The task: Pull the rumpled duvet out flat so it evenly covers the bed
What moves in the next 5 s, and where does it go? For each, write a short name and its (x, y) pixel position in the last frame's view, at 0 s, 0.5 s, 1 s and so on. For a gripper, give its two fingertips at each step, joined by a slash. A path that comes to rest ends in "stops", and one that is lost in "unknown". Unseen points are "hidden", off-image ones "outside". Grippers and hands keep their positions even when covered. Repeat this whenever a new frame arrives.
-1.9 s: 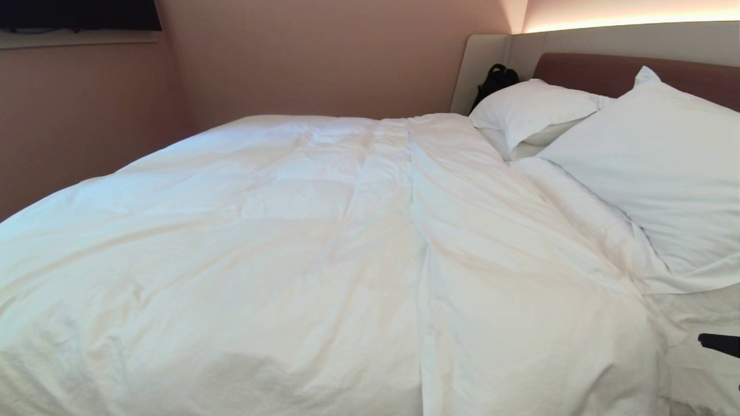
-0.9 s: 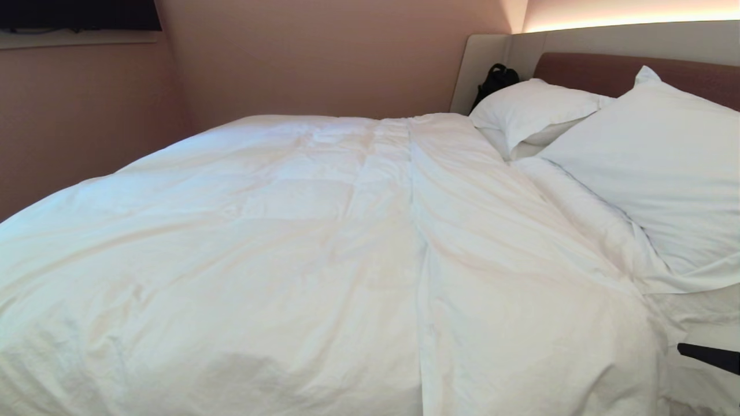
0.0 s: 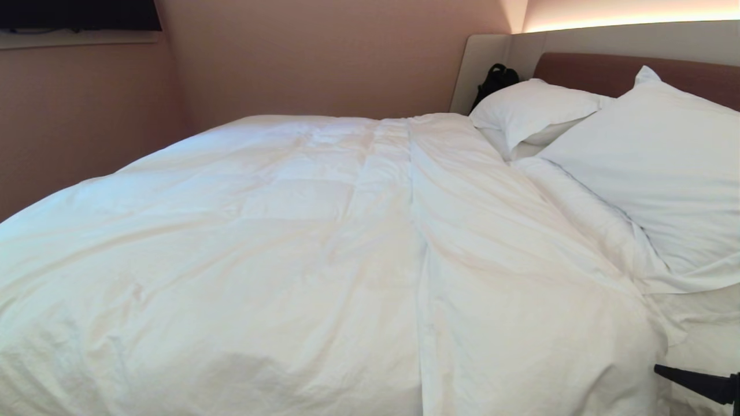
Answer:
robot's right gripper: (655, 371)/(672, 372) (648, 363)/(667, 365) (634, 364)/(652, 363) (624, 364)/(639, 361) (612, 368)/(626, 363) (611, 368)/(620, 365) (616, 369)/(616, 369) (625, 373)/(625, 373) (650, 366)/(651, 366) (658, 372)/(658, 372) (653, 380)/(653, 380)

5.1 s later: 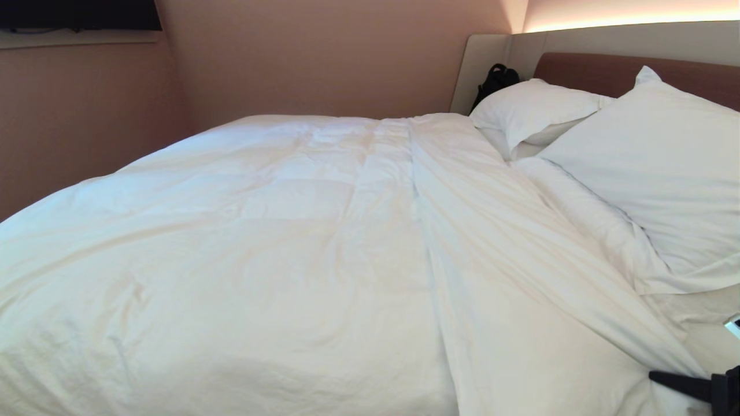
robot's right gripper: (653, 381)/(653, 381) (646, 388)/(659, 388) (659, 395)/(691, 391) (701, 388)/(724, 383) outside outside (658, 398)/(658, 398) (650, 370)/(650, 370) (633, 352)/(633, 352) (622, 384)/(622, 384) outside

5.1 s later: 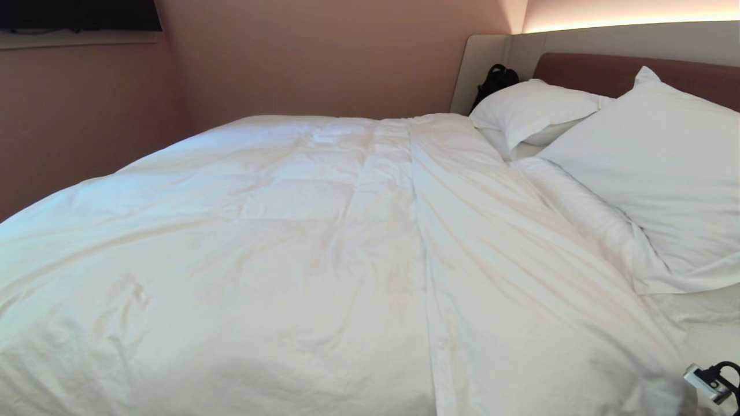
robot's right gripper: outside outside outside outside outside outside (679, 327)/(680, 327) (697, 302)/(697, 302) (735, 334)/(735, 334) outside outside

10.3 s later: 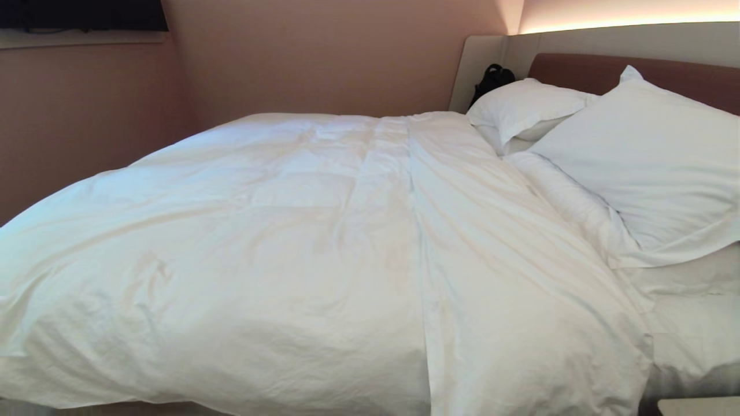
white duvet: (333, 274) (333, 270) (349, 269) (369, 269) (393, 269) (413, 268) (434, 266) (454, 263) (471, 261) (485, 259) (499, 258)

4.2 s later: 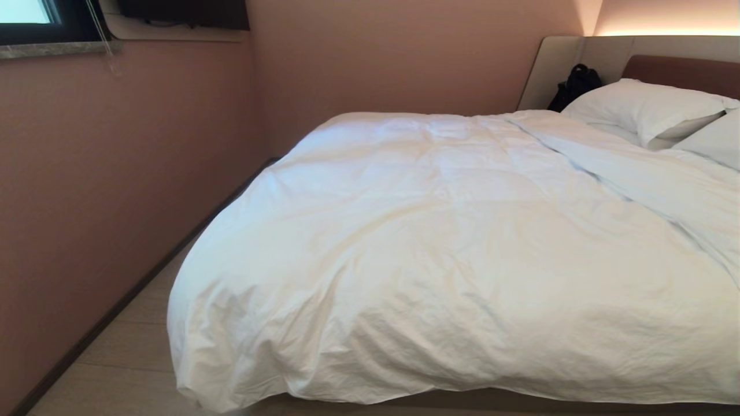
white duvet: (478, 260) (491, 258) (504, 257) (518, 256) (531, 255) (542, 254) stops

